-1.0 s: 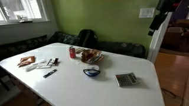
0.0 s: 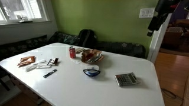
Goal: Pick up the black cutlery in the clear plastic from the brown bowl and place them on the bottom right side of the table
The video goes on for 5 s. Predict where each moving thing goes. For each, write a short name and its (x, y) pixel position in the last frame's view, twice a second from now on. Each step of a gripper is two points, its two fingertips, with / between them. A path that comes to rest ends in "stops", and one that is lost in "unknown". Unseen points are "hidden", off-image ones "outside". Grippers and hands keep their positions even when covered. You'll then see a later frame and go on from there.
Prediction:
black cutlery in clear plastic wrapper: (94, 58) (94, 58) (94, 58) (94, 58) (94, 58) (94, 58) (94, 58) (94, 57) (94, 53) (94, 49) (99, 48)
gripper: (155, 31)/(148, 36) (141, 35)/(133, 40) (131, 36)/(122, 39) (129, 36)/(121, 40) (117, 46)/(107, 46) (105, 54)/(96, 55) (100, 56)/(91, 57) (97, 59)/(93, 59) (94, 58)/(93, 58) (92, 48)/(92, 48) (100, 48)/(100, 48)

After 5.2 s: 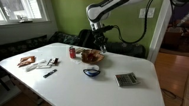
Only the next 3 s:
black cutlery in clear plastic wrapper: (103, 49) (110, 51) (111, 51) (123, 45) (139, 51) (142, 55) (145, 59)
gripper: (104, 50)/(104, 50) (111, 53)/(111, 53) (112, 52)/(112, 52) (123, 45)/(123, 45) (141, 50)/(141, 50) (143, 55)/(142, 55) (146, 58)/(146, 58)

